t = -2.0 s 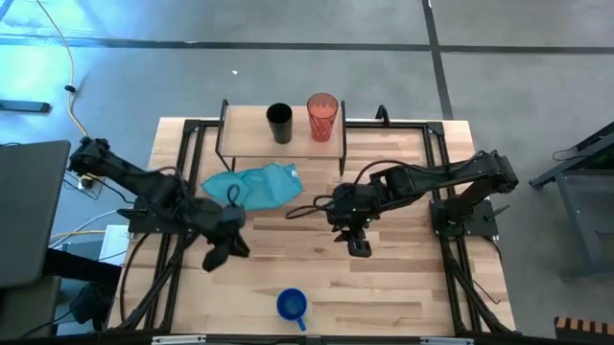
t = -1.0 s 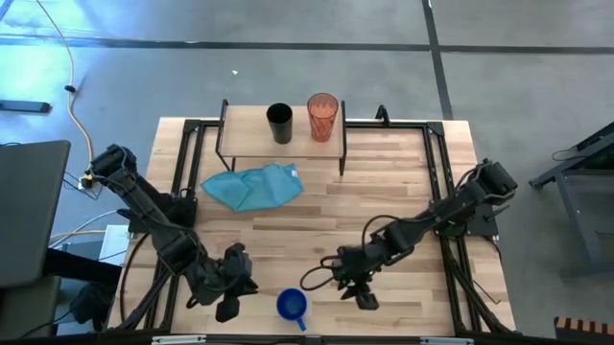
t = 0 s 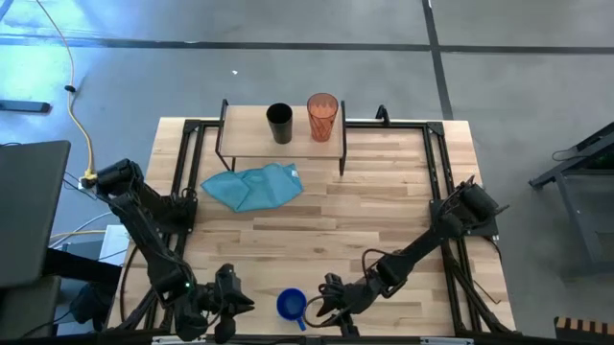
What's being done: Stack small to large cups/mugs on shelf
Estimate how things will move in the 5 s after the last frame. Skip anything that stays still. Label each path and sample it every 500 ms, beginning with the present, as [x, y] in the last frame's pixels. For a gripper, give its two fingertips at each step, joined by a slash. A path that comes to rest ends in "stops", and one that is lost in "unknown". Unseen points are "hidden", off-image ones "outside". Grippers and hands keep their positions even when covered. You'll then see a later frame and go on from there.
blue mug: [292, 306] [292, 306] [292, 306] [291, 305] [278, 302] [268, 291] [273, 273] [273, 258] [271, 245] stops
robot's left gripper: [254, 305]/[255, 309] [254, 305]/[254, 308] [254, 308]/[254, 312] [257, 316]/[257, 319] [257, 316]/[258, 319] [253, 306]/[254, 309] [265, 289]/[266, 292] [271, 264]/[272, 266] [260, 273]/[262, 275] [263, 272]/[267, 277] [261, 271]/[272, 279]
robot's right gripper: [320, 327]/[318, 318] [312, 323]/[310, 315] [312, 328]/[310, 320] [307, 336]/[305, 329] [292, 325]/[289, 317] [282, 306]/[281, 299] [281, 302]/[280, 295] [275, 281]/[275, 275] [280, 288]/[278, 282] [282, 266]/[280, 258] [294, 260]/[291, 250]

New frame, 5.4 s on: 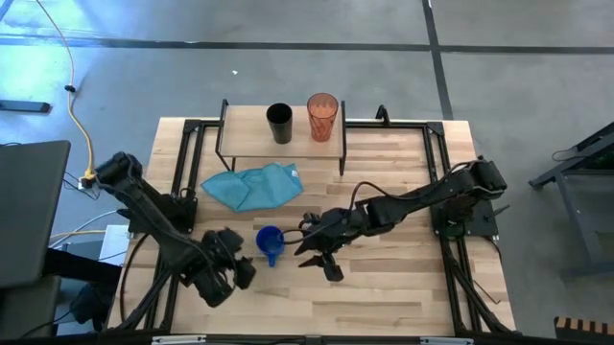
blue mug: [271, 242] [271, 242] [271, 242] [271, 242] [271, 242] [271, 242] [271, 242] [269, 242] [261, 240] [253, 211] [244, 174]
robot's left gripper: [243, 250]/[254, 260] [253, 217]/[261, 230] [266, 215]/[268, 230] [268, 219]/[268, 234] [272, 223]/[272, 233] [274, 227]/[274, 230] [272, 225]/[272, 231] [272, 226]/[272, 229] [265, 226]/[265, 226] [262, 210]/[262, 210] [247, 163]/[247, 163]
robot's right gripper: [299, 267]/[296, 257] [299, 273]/[295, 263] [302, 281]/[298, 271] [300, 281]/[297, 270] [299, 279]/[296, 268] [299, 278]/[296, 268] [299, 278]/[296, 268] [300, 278]/[297, 268] [302, 278]/[299, 268] [312, 290]/[308, 280] [316, 254]/[313, 241]

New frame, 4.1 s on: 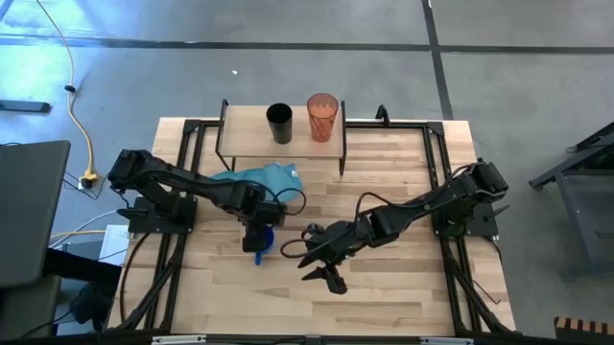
blue mug: [260, 240] [251, 203] [242, 167] [238, 141] [241, 133] [245, 126] [248, 120] [245, 123] stops
robot's left gripper: [262, 225]/[262, 225] [259, 204]/[259, 204] [242, 152]/[242, 153] [233, 121]/[233, 121] [238, 118]/[238, 118] [242, 107]/[242, 107] [244, 106]/[244, 106] [243, 107]/[243, 107] [242, 110]/[242, 110] stops
robot's right gripper: [302, 280]/[299, 269] [315, 292]/[310, 282] [317, 239]/[315, 227] [319, 213]/[318, 201] [335, 207]/[333, 194] [351, 199]/[349, 187] [353, 203]/[352, 191] stops

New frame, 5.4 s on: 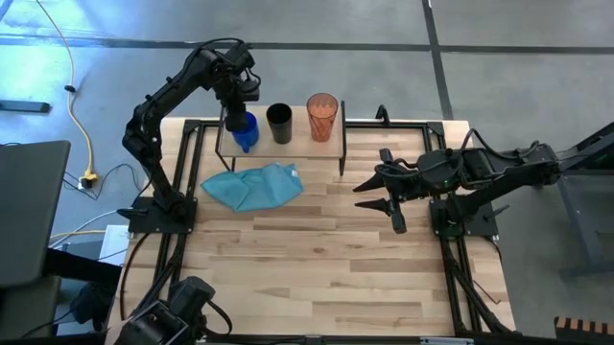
robot's left gripper: [244, 115]/[244, 115] [243, 112]/[243, 115] [245, 114]/[245, 116] [245, 115]/[245, 116] [244, 114]/[245, 118] [243, 112]/[243, 117] [240, 108]/[241, 114] [239, 97]/[240, 103] [241, 90]/[243, 97] [245, 109]/[247, 115] [249, 115]/[251, 121]

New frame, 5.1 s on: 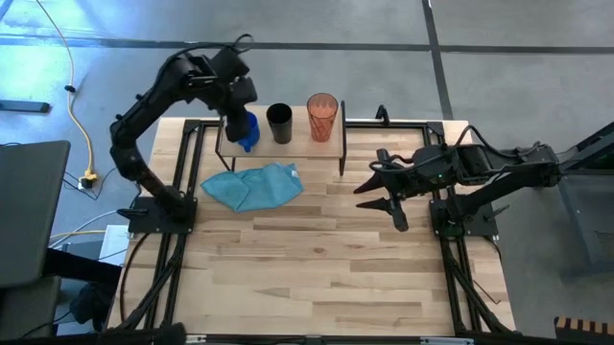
robot's left gripper: [247, 115]/[249, 121] [220, 110]/[222, 117] [176, 119]/[177, 126] [195, 142]/[194, 149] [201, 157]/[199, 164] [192, 165]/[190, 171] [187, 164]/[185, 172] [200, 163]/[198, 170] [208, 167]/[205, 174] [206, 167]/[202, 174] [215, 176]/[211, 182]
robot's right gripper: [356, 205]/[354, 194] [387, 187]/[384, 174] [414, 170]/[412, 158] [411, 175]/[408, 163] [406, 177]/[404, 166] [405, 167]/[405, 157] [397, 177]/[396, 166] [399, 202]/[395, 190] [402, 210]/[396, 199] [386, 216]/[380, 205] [392, 215]/[386, 204]

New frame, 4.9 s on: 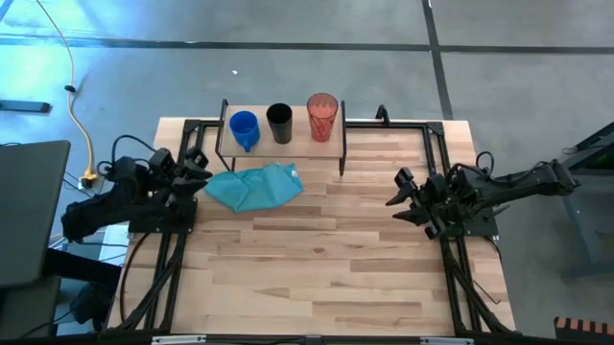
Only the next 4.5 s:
robot's left gripper: [211, 174]/[207, 181] [225, 189]/[221, 196] [222, 196]/[217, 202] [225, 190]/[221, 197] [235, 194]/[232, 201] [242, 193]/[241, 199] stops
robot's right gripper: [392, 215]/[386, 204] [392, 215]/[386, 205] [392, 214]/[386, 204] [391, 213]/[385, 203] [399, 210]/[392, 201] [411, 208]/[403, 199] [410, 210]/[403, 202] [407, 221]/[402, 210] [396, 215]/[393, 204] [396, 209]/[394, 198]

